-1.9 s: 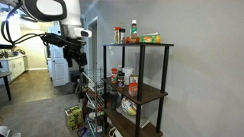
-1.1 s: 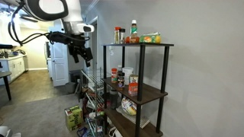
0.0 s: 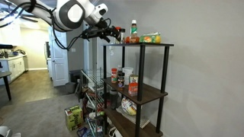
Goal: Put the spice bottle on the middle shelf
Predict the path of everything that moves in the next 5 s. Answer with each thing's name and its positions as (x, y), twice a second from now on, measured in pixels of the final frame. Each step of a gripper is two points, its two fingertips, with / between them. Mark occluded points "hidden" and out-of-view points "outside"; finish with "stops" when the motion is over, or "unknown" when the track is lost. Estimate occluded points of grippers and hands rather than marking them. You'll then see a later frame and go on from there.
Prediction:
white-capped spice bottle with green label: (134, 33) (134, 33) (134, 33) (134, 33) (134, 33) (134, 33) (134, 33) (134, 33) (133, 33) (129, 32) (120, 35)
gripper: (120, 41)/(110, 42) (125, 37)/(116, 38) (133, 33)/(124, 34) (137, 32)/(129, 33) (140, 32)/(132, 33) (141, 33)/(132, 34) (140, 33)/(132, 34) (140, 31)/(132, 33) (137, 35)/(132, 35) (132, 35)/(130, 35) (123, 33)/(120, 34)

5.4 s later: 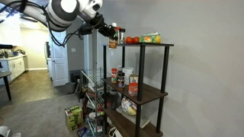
white-capped spice bottle with green label: (113, 37) (114, 48) (115, 60) (116, 70) (115, 68) (116, 68) (120, 73) (124, 77) (126, 78) (127, 78) (128, 78)
gripper: (117, 39)/(114, 40) (112, 51)/(109, 51) (111, 64)/(109, 63) (121, 74)/(118, 73) (122, 74)/(120, 73) (118, 69)/(116, 68) (122, 71)/(120, 70) (127, 79)/(124, 79) (129, 79)/(126, 79) (131, 80)/(128, 80) (131, 81)/(128, 80)

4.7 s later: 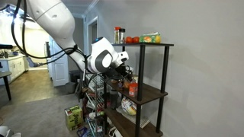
white-capped spice bottle with green label: (128, 78) (128, 78) (128, 79) (127, 78) (129, 69) (131, 67) (132, 70) (132, 75) (132, 77) (132, 78) (131, 81)
gripper: (131, 81)/(128, 80) (131, 81)/(128, 80) (130, 81)/(128, 80) (130, 81)/(127, 80) (132, 69)/(130, 68) (134, 68)/(131, 67) (135, 71)/(133, 70) (135, 77)/(133, 76) (135, 79)/(132, 78) (135, 80)/(132, 78) (134, 81)/(129, 78)

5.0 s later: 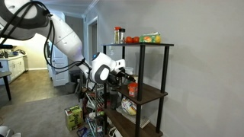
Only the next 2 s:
gripper: (134, 81)/(129, 78) (135, 78)/(129, 75) (137, 70)/(131, 67) (132, 69)/(125, 67) (123, 74)/(118, 71)

